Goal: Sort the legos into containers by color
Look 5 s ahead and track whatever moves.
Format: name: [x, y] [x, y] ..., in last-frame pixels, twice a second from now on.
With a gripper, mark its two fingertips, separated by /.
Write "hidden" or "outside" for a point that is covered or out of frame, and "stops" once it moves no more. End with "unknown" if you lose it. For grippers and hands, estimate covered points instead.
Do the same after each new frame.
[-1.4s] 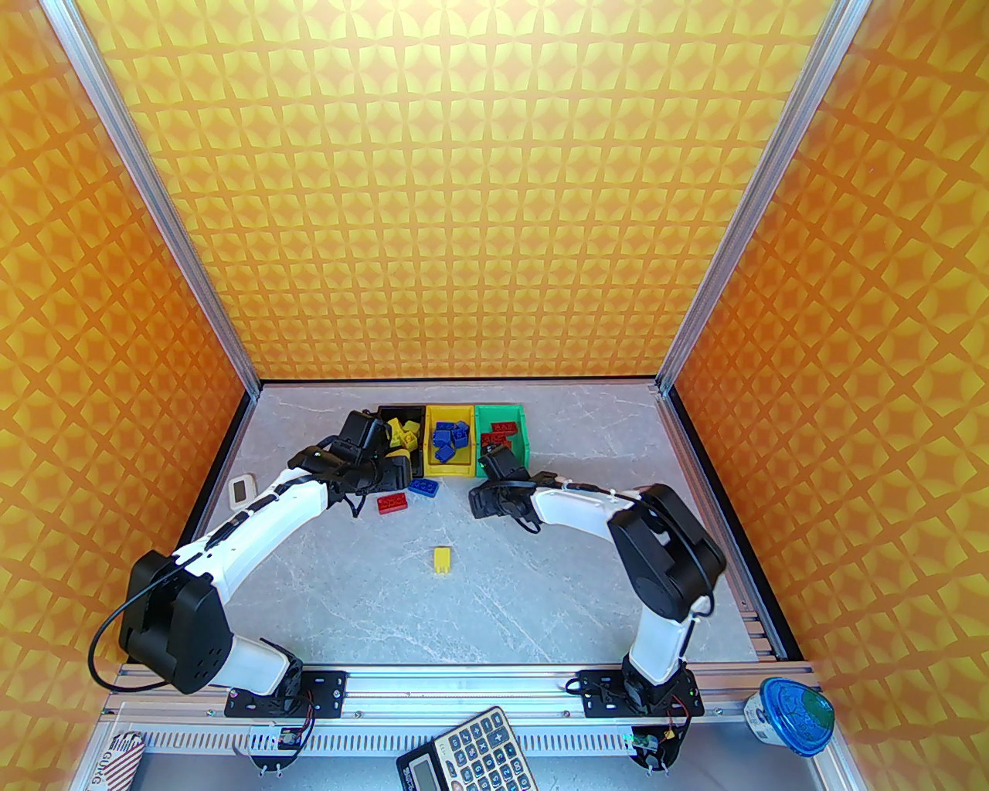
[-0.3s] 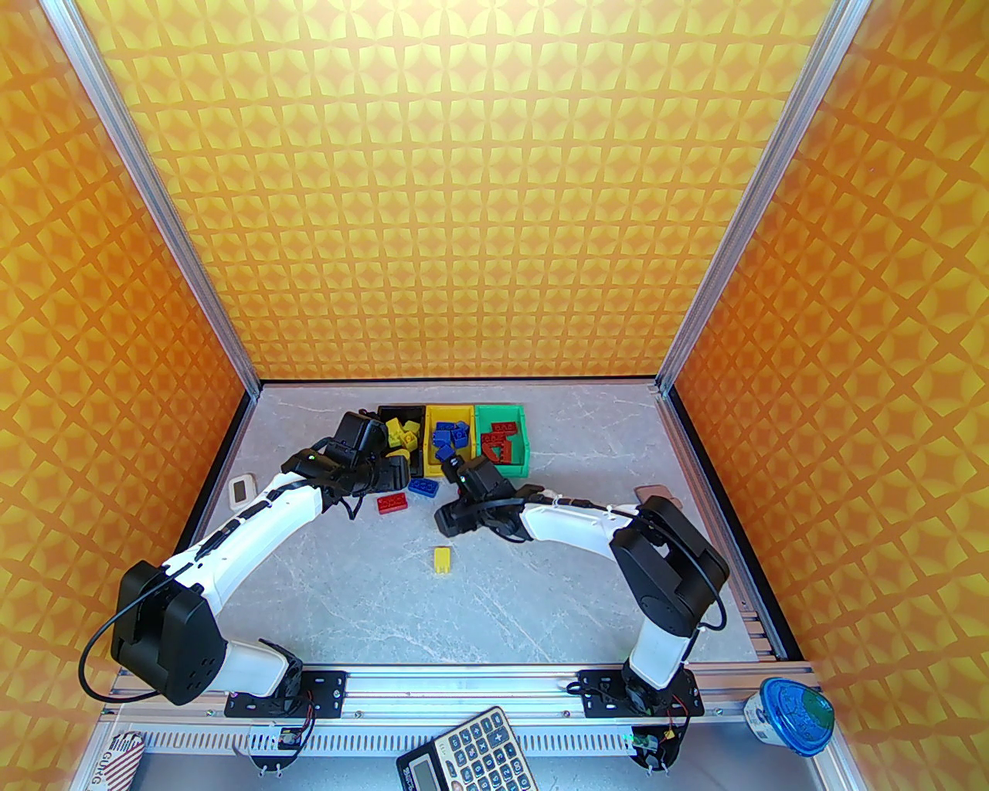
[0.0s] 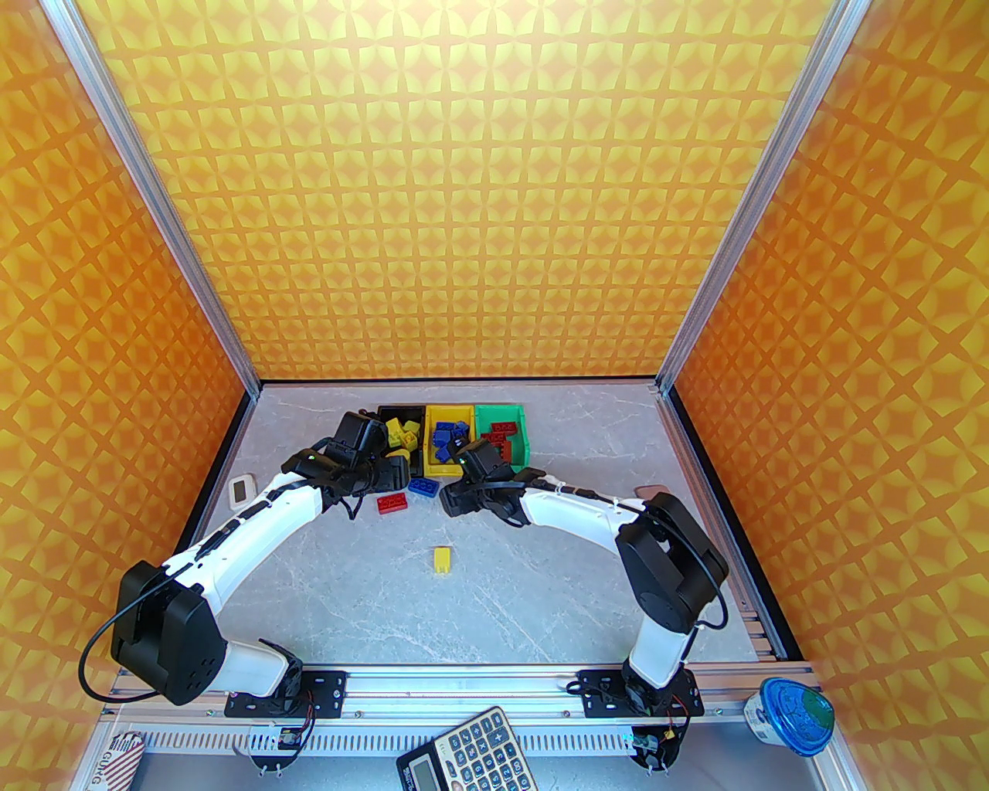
left gripper: [403, 463]/[403, 484] [402, 464]/[402, 484] [401, 465]/[401, 485] [400, 465]/[400, 485] [401, 465]/[400, 486] [403, 468]/[402, 489] [410, 478]/[408, 501] [439, 530]/[436, 554] [459, 546]/[455, 569] [452, 548]/[450, 570] [450, 515]/[447, 536]
right gripper: [443, 491]/[451, 513] [447, 491]/[455, 512] [450, 490]/[458, 510] [460, 469]/[466, 489] [473, 440]/[478, 460] [489, 424]/[493, 443] [491, 429]/[494, 449] [502, 444]/[505, 466] [505, 451]/[508, 473] stops

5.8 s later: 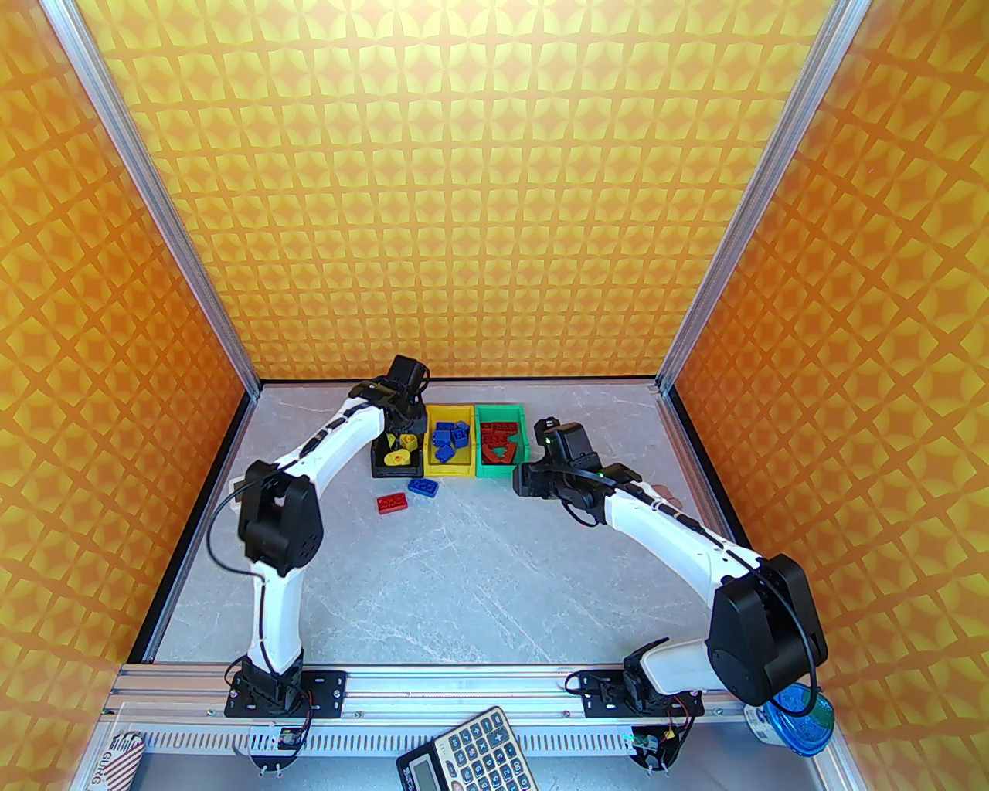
long red lego brick: [393, 502] [393, 502] [393, 502] [393, 502] hidden hidden hidden [396, 514] hidden [409, 503] [466, 449]
left gripper: [416, 416]/[413, 431] [404, 428]/[402, 446] [392, 441]/[391, 461] [373, 448]/[375, 470] [364, 451]/[367, 474] [359, 450]/[362, 474] [357, 451]/[360, 476] [357, 453]/[360, 477] [359, 454]/[362, 477] [367, 454]/[370, 477] [400, 469]/[398, 490]
right gripper: [516, 470]/[519, 491] [485, 479]/[489, 501] [453, 488]/[459, 511] [408, 500]/[414, 522] [380, 497]/[386, 519] [374, 496]/[380, 518] [373, 500]/[381, 521] [375, 506]/[385, 526] [385, 511]/[397, 531] [399, 505]/[410, 525] [458, 452]/[464, 472]

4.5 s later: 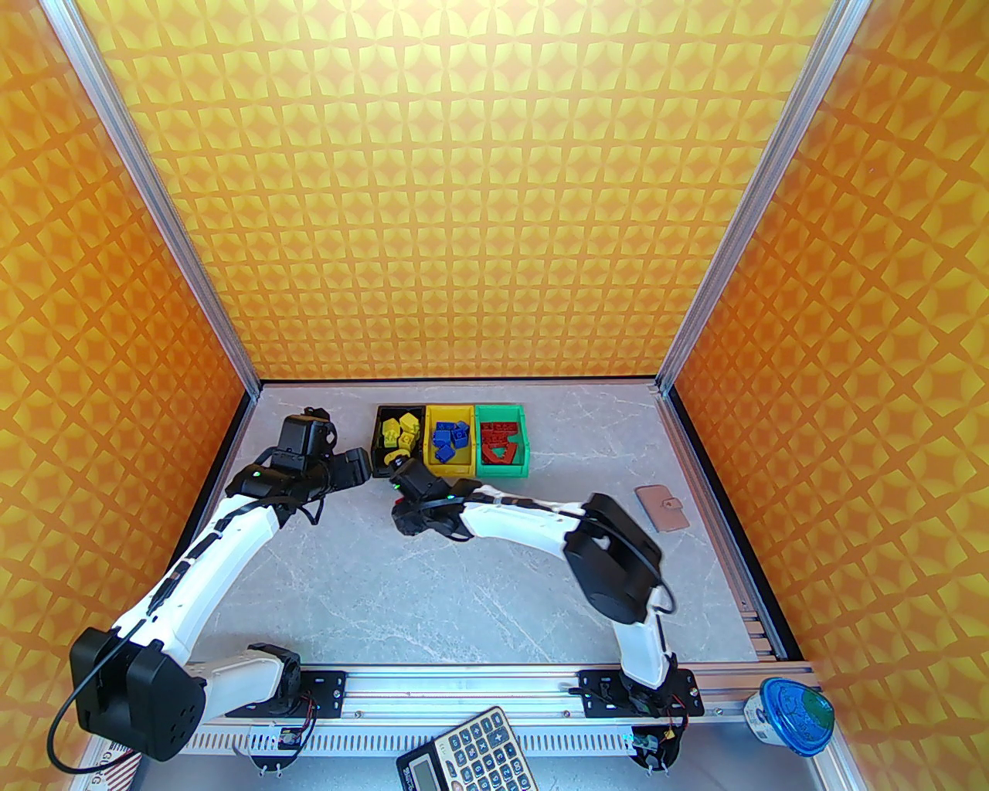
long red lego brick: [405, 507] [462, 452] hidden [499, 437] stops
left gripper: [365, 453]/[368, 476] [397, 468]/[396, 489] [432, 476]/[429, 498] [442, 479]/[439, 501] [441, 485]/[438, 507] [438, 486]/[435, 507] [440, 489]/[436, 509] [442, 492]/[437, 511] [454, 455]/[450, 475] [458, 440]/[454, 459] [463, 436]/[459, 459]
right gripper: [396, 508]/[406, 528] [454, 455]/[461, 475] [497, 409]/[501, 430] [496, 417]/[499, 438] [505, 428]/[506, 451] [508, 438]/[509, 461] [513, 441]/[513, 465] [517, 445]/[517, 469] [522, 447]/[522, 471] [527, 456]/[527, 479] [529, 459]/[529, 482]

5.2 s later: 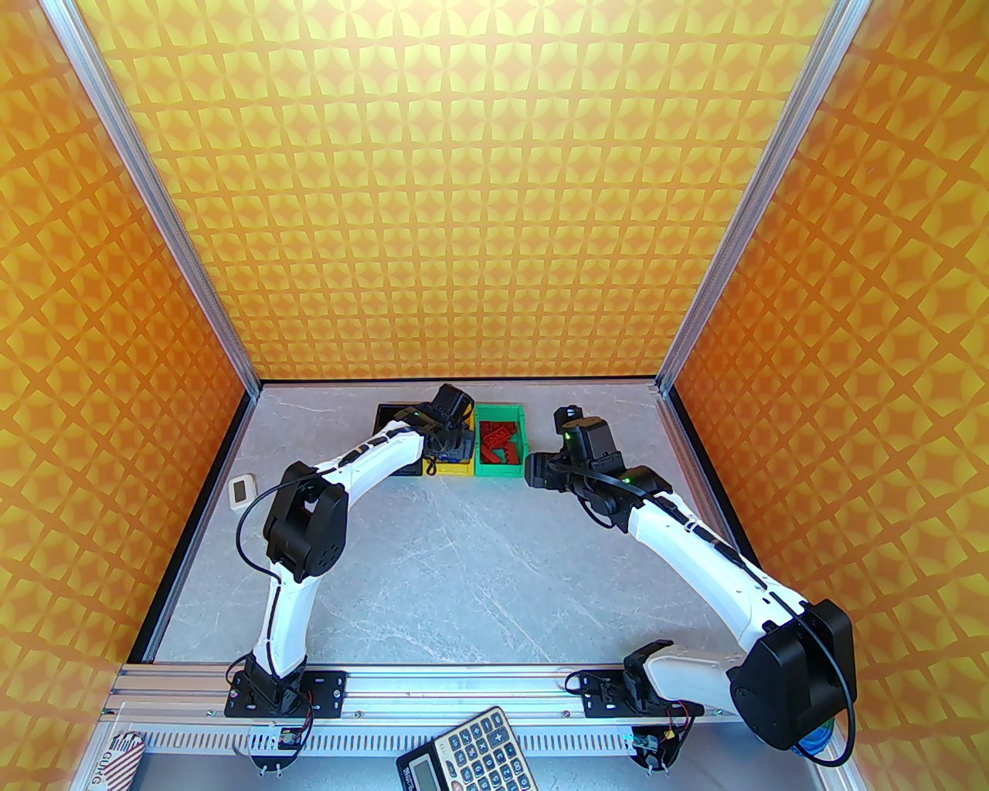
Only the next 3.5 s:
left gripper: [465, 434]/[460, 459] [426, 412]/[425, 437] [389, 401]/[388, 425] [356, 437]/[342, 455] [323, 473]/[297, 485] [326, 474]/[300, 487] stops
right gripper: [529, 459]/[529, 482] [535, 450]/[535, 474] [545, 445]/[546, 469] [571, 453]/[582, 471] [598, 460]/[618, 474] [587, 465]/[609, 479] [576, 470]/[599, 484] [567, 474]/[592, 488]

